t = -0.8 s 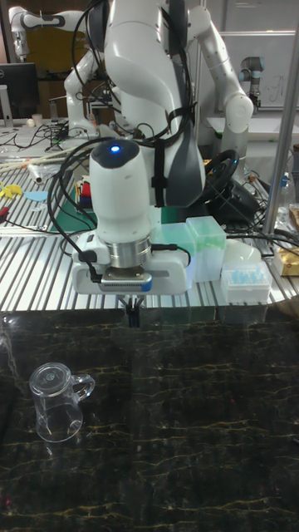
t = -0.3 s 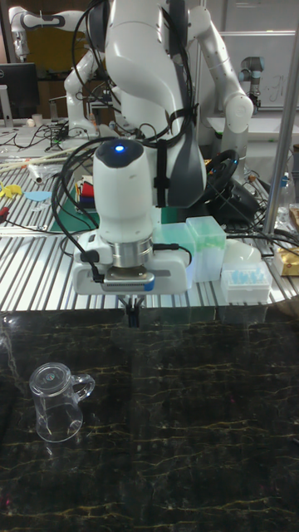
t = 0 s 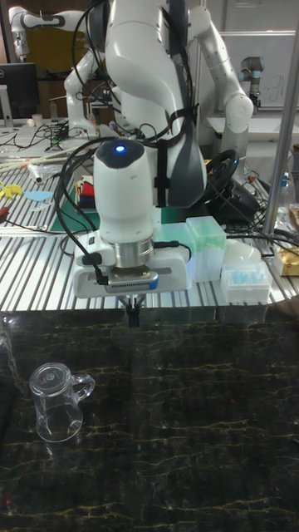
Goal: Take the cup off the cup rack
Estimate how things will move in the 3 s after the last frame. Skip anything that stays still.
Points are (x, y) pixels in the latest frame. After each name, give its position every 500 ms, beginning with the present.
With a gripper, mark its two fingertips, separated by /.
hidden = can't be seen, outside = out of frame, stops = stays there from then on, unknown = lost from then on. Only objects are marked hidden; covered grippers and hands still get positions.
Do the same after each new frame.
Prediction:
robot gripper: (132, 326)/(137, 326) (140, 322)/(145, 322) (146, 316)/(152, 316) (149, 307)/(154, 306) (150, 297)/(156, 297) (152, 288)/(157, 288) (152, 287)/(157, 287)

